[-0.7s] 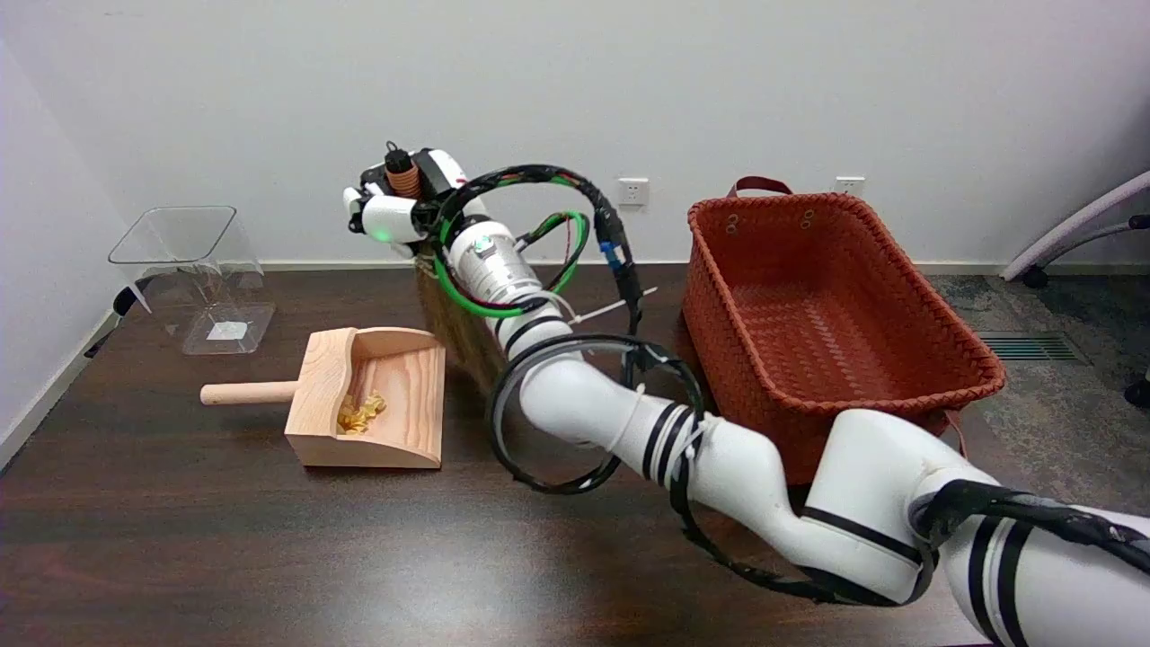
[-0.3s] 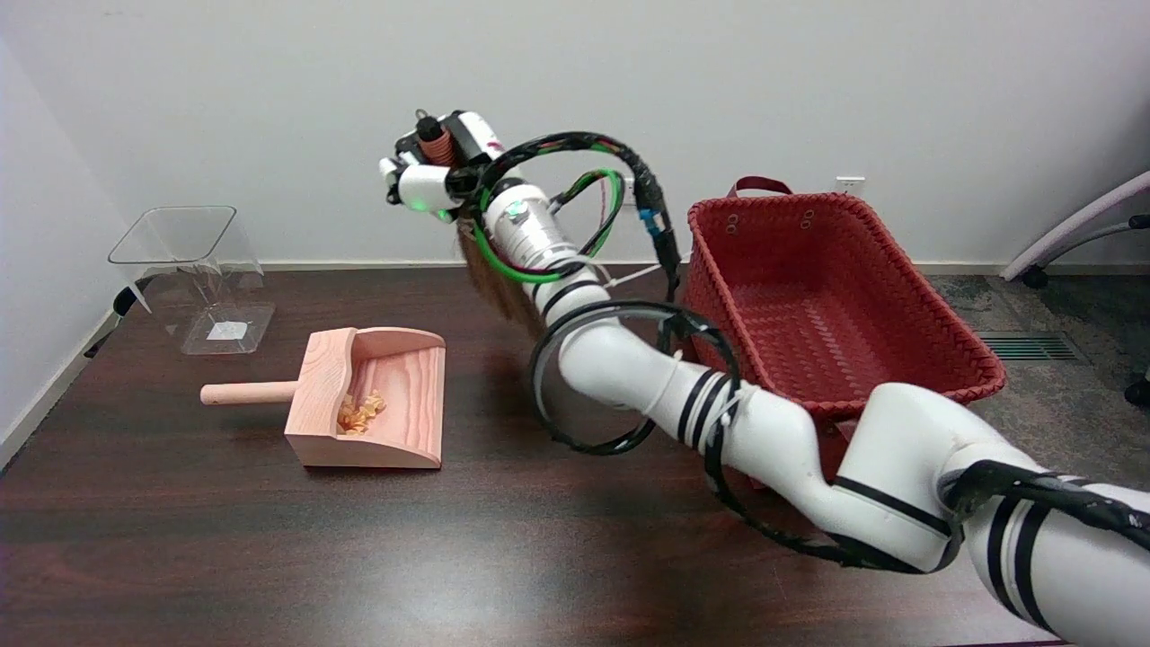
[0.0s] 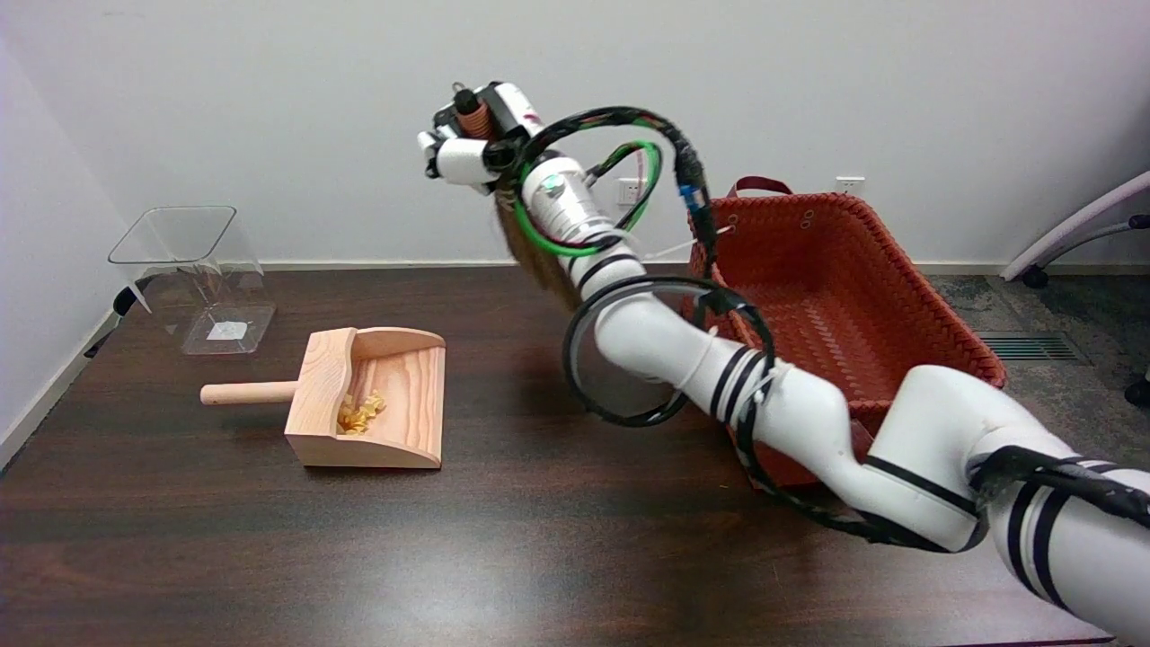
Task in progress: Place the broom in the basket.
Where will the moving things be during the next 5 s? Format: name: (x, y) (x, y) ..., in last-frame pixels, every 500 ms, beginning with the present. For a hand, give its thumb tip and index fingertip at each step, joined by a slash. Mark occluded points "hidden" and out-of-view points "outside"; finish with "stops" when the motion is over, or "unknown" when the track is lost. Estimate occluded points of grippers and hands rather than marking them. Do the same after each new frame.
small brown broom: (521, 212) (599, 176) (676, 140) (749, 122) (787, 174) (788, 230) (772, 278) (758, 303) (752, 310) stops
white robot hand: (424, 137)/(438, 119) (502, 94)/(521, 76) (581, 51)/(603, 34) (655, 26)/(679, 9) (695, 78)/(717, 60) (697, 137)/(718, 120) (683, 187)/(703, 171) (671, 213)/(688, 199) (653, 220)/(677, 193) (635, 215)/(677, 156) (679, 175)/(742, 94)

